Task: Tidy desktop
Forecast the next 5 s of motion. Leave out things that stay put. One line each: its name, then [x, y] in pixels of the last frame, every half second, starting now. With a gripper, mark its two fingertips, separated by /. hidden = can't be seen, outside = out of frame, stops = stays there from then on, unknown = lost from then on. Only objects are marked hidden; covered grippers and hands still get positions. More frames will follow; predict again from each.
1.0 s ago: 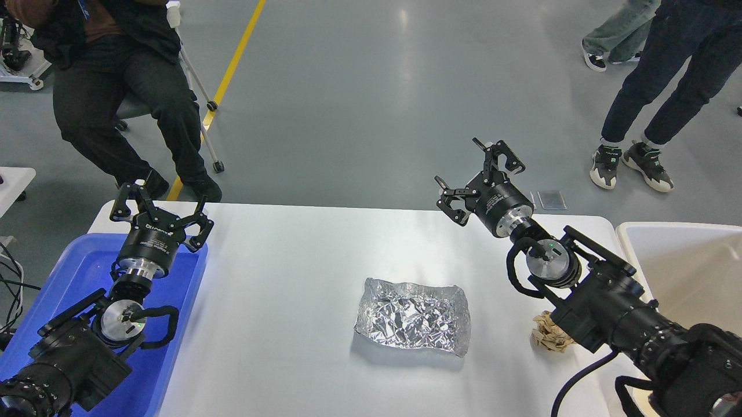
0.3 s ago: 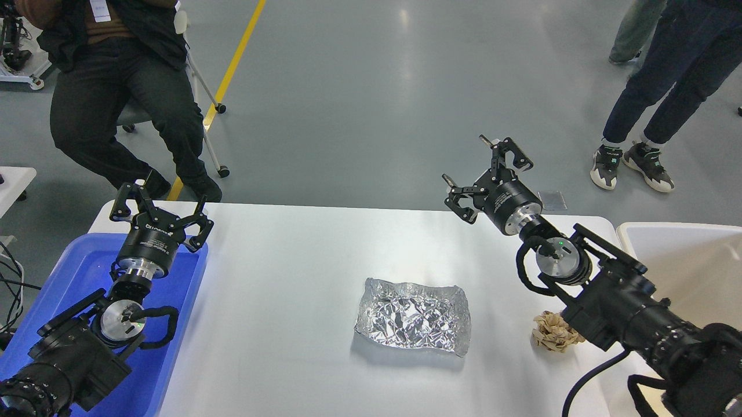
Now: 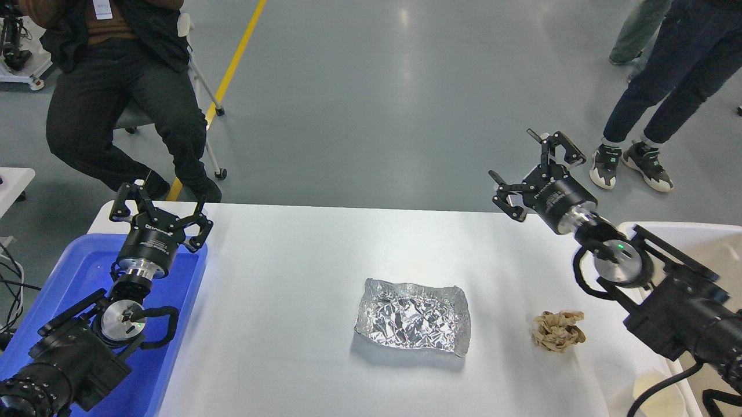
white paper cup: [647, 397] [647, 397] [647, 397] [647, 397] [647, 397] [647, 397] [647, 397] [647, 397] [650, 396] [669, 376] hidden
robot's right gripper: [533, 131]/[496, 167] [591, 138]/[558, 184] [640, 190]/[630, 234] [635, 298]/[662, 313] [648, 360]/[685, 358] [659, 373]/[698, 369] [649, 379]/[684, 374] [650, 375]/[664, 373] [659, 376]/[659, 376] [672, 358]/[672, 358] outside

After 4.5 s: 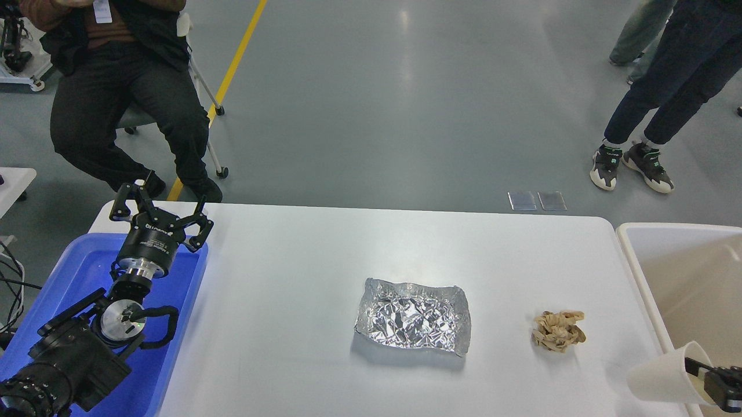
white paper cup: [670, 375] hidden hidden [737, 266] [734, 277] [723, 296] [716, 305] hidden hidden hidden hidden
robot's right gripper: [676, 355]/[676, 355] outside outside outside outside outside outside outside [694, 160]/[661, 202] [577, 109]/[541, 149] unknown

